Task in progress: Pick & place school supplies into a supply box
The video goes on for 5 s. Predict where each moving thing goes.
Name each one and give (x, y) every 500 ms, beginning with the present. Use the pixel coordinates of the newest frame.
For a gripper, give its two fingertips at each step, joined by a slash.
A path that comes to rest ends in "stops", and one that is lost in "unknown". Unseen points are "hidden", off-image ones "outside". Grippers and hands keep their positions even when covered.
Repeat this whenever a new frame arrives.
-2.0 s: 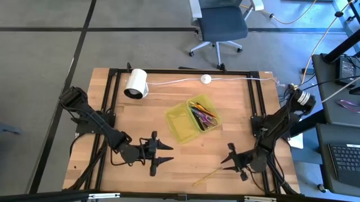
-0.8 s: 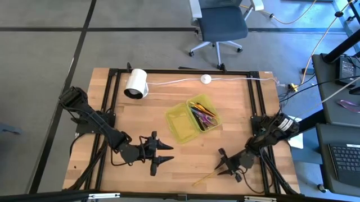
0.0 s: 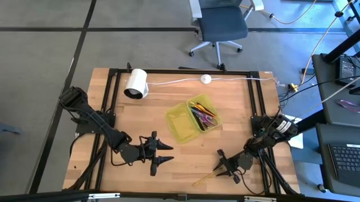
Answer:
yellow pencil: (207, 176) (206, 176) (205, 175) (206, 151) (205, 131) (204, 112) (204, 114) (202, 116) stops
robot's left gripper: (174, 149)/(174, 157) (174, 149)/(174, 157) (174, 151)/(174, 159) (174, 152)/(173, 160) (173, 152)/(174, 160) (174, 150)/(174, 158) (174, 149)/(174, 157) (174, 150)/(174, 157) (173, 150)/(174, 157) (173, 147)/(174, 154) (174, 143)/(176, 150)
robot's right gripper: (216, 175)/(213, 170) (215, 172)/(214, 170) (215, 172)/(214, 171) (213, 151)/(212, 150) (211, 122)/(211, 121) (210, 114)/(211, 113) (210, 115)/(211, 115) (209, 117)/(209, 115) (208, 116)/(209, 115) (209, 113)/(209, 112) (209, 112)/(210, 111)

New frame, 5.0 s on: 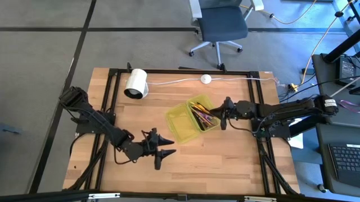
yellow pencil: (201, 117) (201, 117) (201, 117) (201, 117) (201, 117) (201, 118) (199, 121) (196, 128) (193, 131) (190, 132) (190, 132)
translucent yellow supply box: (193, 119) (193, 119) (193, 119) (193, 119) (193, 119) (192, 119) (189, 122) (185, 126) (183, 127) stops
robot's left gripper: (174, 143)/(176, 150) (178, 134)/(180, 143) (170, 128)/(176, 136) (166, 130)/(172, 137) (162, 130)/(169, 136) (160, 130)/(168, 135) (160, 127)/(168, 132) (150, 130)/(158, 136) (141, 131)/(149, 137) (155, 138)/(162, 143) (170, 153)/(175, 160)
robot's right gripper: (209, 112)/(210, 111) (209, 107)/(209, 105) (218, 98)/(219, 96) (223, 100)/(225, 99) (220, 101)/(221, 100) (213, 109)/(214, 108) (212, 118)/(212, 116) (212, 127)/(213, 125) (209, 133)/(210, 131) (202, 113)/(202, 111) (201, 104)/(200, 97)

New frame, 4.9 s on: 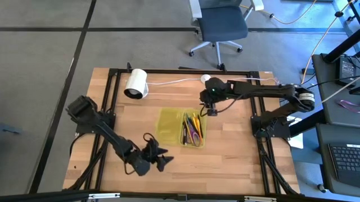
yellow pencil: (190, 132) (190, 132) (188, 134) (185, 140) (180, 141) stops
robot's left gripper: (168, 151)/(173, 157) (170, 152)/(177, 158) (165, 145)/(173, 150) (163, 145)/(171, 151) (156, 136)/(162, 145) (154, 133)/(158, 142) (153, 125)/(156, 135) (153, 117)/(155, 127) (158, 115)/(159, 125) (162, 117)/(163, 126) (165, 116)/(165, 126)
robot's right gripper: (200, 104)/(200, 99) (201, 105)/(199, 93) (201, 113)/(197, 101) (205, 133)/(199, 122) (200, 147)/(196, 134) (202, 146)/(201, 133) (203, 135)/(203, 122) (204, 124)/(207, 112) (201, 123)/(203, 111) (198, 125)/(199, 113) (198, 125)/(198, 112)

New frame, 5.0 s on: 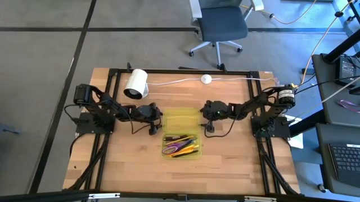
translucent yellow supply box: (182, 133) (181, 133) (181, 134) (180, 138) (180, 142) (179, 145) (179, 149) (179, 150) (180, 150) (182, 151) (183, 151)
robot's left gripper: (165, 116)/(165, 126) (166, 114)/(165, 124) (166, 105)/(167, 115) (166, 104)/(167, 115) (164, 109)/(166, 120) (164, 117)/(164, 129) (163, 125)/(162, 137) (160, 136)/(157, 148) (161, 143)/(157, 154) (165, 150)/(160, 161) (169, 153)/(165, 164)
robot's right gripper: (198, 125)/(198, 112) (196, 123)/(195, 110) (195, 121)/(193, 108) (194, 117)/(194, 103) (194, 128)/(192, 113) (194, 137)/(190, 122) (194, 144)/(189, 129) (194, 152)/(189, 136) (191, 157)/(187, 142) (193, 159)/(189, 144) (194, 159)/(190, 144)

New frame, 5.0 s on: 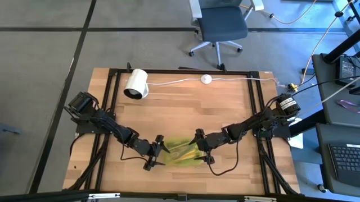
robot's left gripper: (169, 153)/(165, 164) (169, 151)/(165, 162) (168, 147)/(164, 158) (166, 131)/(163, 143) (153, 107)/(155, 116) (148, 104)/(150, 113) (144, 101)/(146, 109) stops
robot's right gripper: (194, 159)/(190, 144) (194, 159)/(190, 144) (193, 154)/(189, 140) (198, 140)/(195, 124) (213, 123)/(212, 109) (220, 120)/(220, 107) (225, 116)/(226, 104) stops

